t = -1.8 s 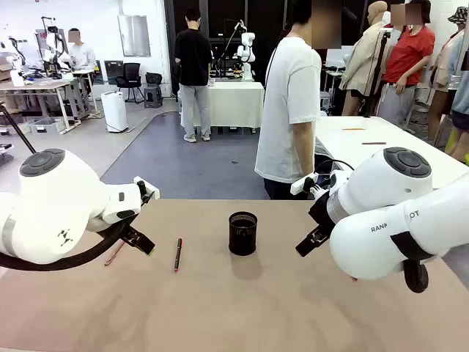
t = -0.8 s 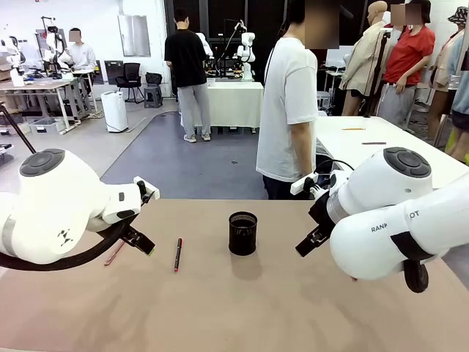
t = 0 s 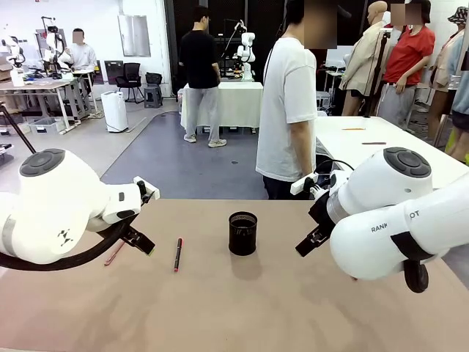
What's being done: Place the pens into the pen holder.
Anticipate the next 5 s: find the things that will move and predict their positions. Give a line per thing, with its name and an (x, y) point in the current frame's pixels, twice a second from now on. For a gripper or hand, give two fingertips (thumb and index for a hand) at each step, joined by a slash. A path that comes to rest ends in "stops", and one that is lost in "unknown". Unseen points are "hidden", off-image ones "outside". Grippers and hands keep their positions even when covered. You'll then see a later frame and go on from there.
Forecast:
hand on the left: (310, 188)/(306, 193) (311, 187)/(308, 191) (315, 185)/(311, 189) (317, 183)/(313, 187) (318, 183)/(314, 187) (318, 183)/(314, 187) (318, 183)/(314, 187) (318, 183)/(313, 187) (317, 183)/(312, 188) (315, 184)/(310, 188) (309, 185)/(304, 189)
robot's left gripper: (150, 254)/(127, 238) (157, 264)/(134, 247) (162, 244)/(146, 229) (136, 217)/(124, 200) (122, 202)/(110, 186) (114, 168)/(103, 154) (119, 158)/(111, 144) (119, 163)/(113, 148) (121, 163)/(115, 148) (122, 163)/(115, 148) (130, 170)/(106, 162)
robot's right gripper: (323, 235)/(299, 253) (316, 240)/(293, 257) (301, 226)/(281, 242) (326, 183)/(310, 196) (345, 161)/(330, 174) (364, 144)/(352, 156) (382, 144)/(373, 156) (383, 147)/(376, 159) stops

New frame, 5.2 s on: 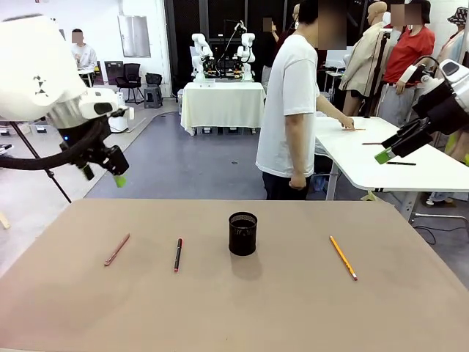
yellow pencil: (353, 129) (354, 130) (354, 123) (348, 118) (351, 122) (350, 125) (348, 124) (344, 120) (336, 121) (325, 121) (328, 117)
dark red pen: (374, 143) (374, 143) (374, 143) (374, 143) (374, 143) (373, 142) (354, 125) (340, 123) (337, 122) hidden hidden
black pen: (401, 163) (401, 163) (401, 163) (401, 163) (401, 163) (401, 163) (401, 163) (401, 163) (400, 163) (389, 155) (363, 137)
hand on the left: (306, 185)/(300, 189) (314, 179)/(310, 183) (324, 163)/(321, 168) (349, 119)/(351, 121) (353, 121)/(356, 124) (350, 123)/(353, 127) (352, 122)/(354, 125) (351, 121)/(353, 125) (371, 140)/(374, 144) (383, 155)/(389, 155) (361, 135)/(366, 136)
hand on the right: (347, 128)/(354, 129) (349, 128)/(355, 128) (348, 124)/(354, 123) (343, 116)/(347, 118) (355, 122)/(360, 123) (365, 141)/(371, 142) (347, 122)/(351, 123) (336, 118)/(339, 120) (332, 121)/(336, 123) (325, 122)/(329, 125) (325, 120)/(328, 123)
robot's left gripper: (122, 184)/(93, 177) (115, 200)/(86, 195) (116, 202)/(87, 196) (119, 220)/(90, 214) (124, 233)/(96, 228) (133, 234)/(107, 229) (134, 233)/(108, 228) (135, 238)/(110, 234) (131, 242)/(115, 239) (125, 244)/(121, 243) (126, 243)/(121, 242)

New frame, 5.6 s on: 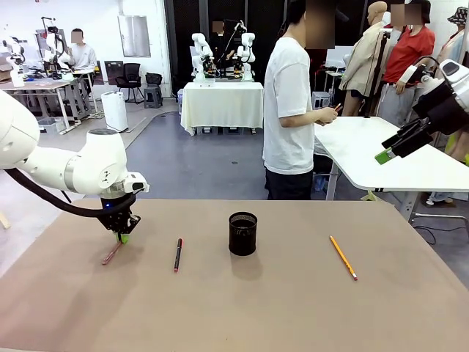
dark red pen: (115, 249) (115, 249) (129, 232) (157, 198) (158, 184) (152, 176) (134, 169) (125, 165) stops
yellow pencil: (332, 112) (322, 115) (302, 128) (276, 136) (259, 168) (243, 206) (236, 222) stops
dark red pen: (331, 115) (322, 116) (306, 127) (304, 143) (308, 149) (315, 153) (308, 154) (275, 156) (254, 182) (239, 221) (240, 226)
black pen: (333, 114) (325, 114) (306, 125) (304, 142) (309, 147) (315, 150) (308, 152) (291, 154) (293, 158) (298, 161) (290, 160)
hand on the left: (334, 111)/(337, 114) (331, 111)/(333, 114) (308, 128)/(309, 133) (274, 131)/(276, 136) (255, 159)/(255, 164) (240, 193)/(237, 198) (223, 183)/(213, 188) (266, 145)/(263, 154) (250, 167)/(248, 174) (234, 203)/(232, 210) (271, 162)/(266, 169)
hand on the right: (325, 118)/(328, 121) (320, 120)/(322, 124) (304, 133)/(306, 138) (300, 145)/(297, 153) (305, 150)/(300, 157) (312, 152)/(307, 158) (305, 153)/(298, 158) (285, 155)/(282, 162) (287, 157)/(285, 163) (294, 156)/(291, 162) (287, 159)/(283, 164)
robot's left gripper: (124, 243)/(120, 242) (123, 243)/(120, 242) (137, 226)/(134, 226) (167, 188)/(165, 189) (177, 157)/(175, 158) (167, 159)/(167, 159) (139, 155)/(139, 155) (128, 151)/(128, 151) stops

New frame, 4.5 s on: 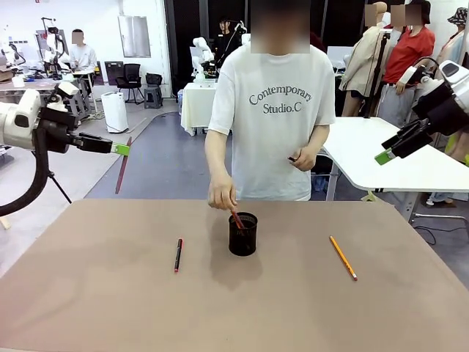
dark red pen: (124, 165) (124, 165) (124, 165) (124, 165) (124, 165) (125, 164) (171, 163) (220, 165) (232, 175) (235, 180) (241, 189)
hand on the left: (234, 203)/(232, 210) (271, 162)/(266, 169) (269, 169)/(262, 173) (243, 189)/(229, 191) (264, 163)/(258, 172) (224, 186)/(221, 192) outside outside outside outside outside
hand on the right: (294, 156)/(291, 162) (287, 159)/(283, 164) (288, 162)/(288, 166) (298, 163)/(302, 169) (298, 169)/(300, 176) (300, 192)/(304, 196) outside outside outside outside outside
robot's left gripper: (128, 151)/(128, 151) (128, 151)/(128, 151) (128, 151)/(128, 151) (128, 151)/(128, 151) (128, 151)/(128, 151) (128, 151)/(128, 151) (172, 139)/(172, 139) (224, 153)/(224, 151) (235, 163)/(235, 161) (236, 168)/(236, 166) (242, 179)/(242, 177)

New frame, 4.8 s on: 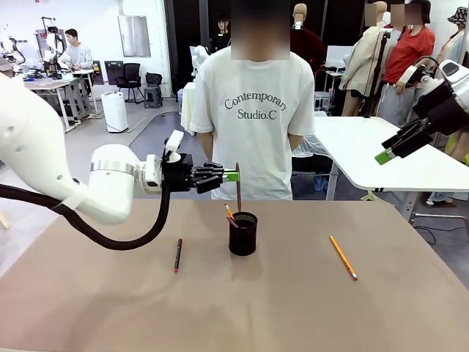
dark red pen: (238, 188) (245, 192) (241, 218) (242, 225) stops
robot's left gripper: (240, 177)/(240, 175) (246, 184)/(246, 182) (249, 189)/(249, 184) (245, 192)/(247, 178) (242, 194)/(245, 175) (222, 189)/(226, 173) (179, 175)/(184, 158) (150, 176)/(154, 160) stops
robot's right gripper: (384, 148)/(377, 160) (384, 148)/(377, 160) (384, 148)/(377, 160) (384, 148)/(377, 160) (384, 148)/(377, 160) (384, 148)/(377, 161) (384, 148)/(377, 161) (384, 148)/(377, 161) (384, 148)/(377, 161) (383, 149)/(376, 161) (368, 167)/(351, 180)

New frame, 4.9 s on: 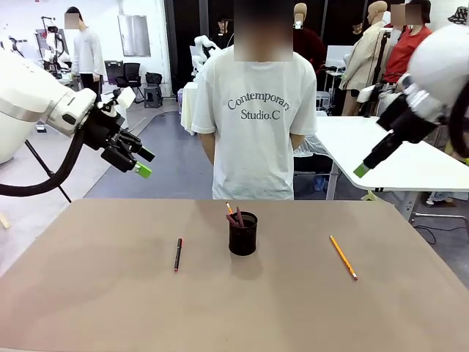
yellow pencil: (343, 257) (343, 257) (343, 257) (343, 257) (343, 257) (343, 257) (343, 257) (343, 257) (344, 258) (346, 258) (324, 226)
robot's right gripper: (370, 164)/(355, 176) (367, 186)/(343, 197) (369, 192)/(344, 203) (362, 203)/(337, 213) (347, 224)/(321, 229) (351, 236)/(324, 239) (355, 243)/(328, 246) (353, 249)/(328, 252) (346, 248)/(334, 249) (341, 249)/(339, 249) (322, 226)/(320, 226)

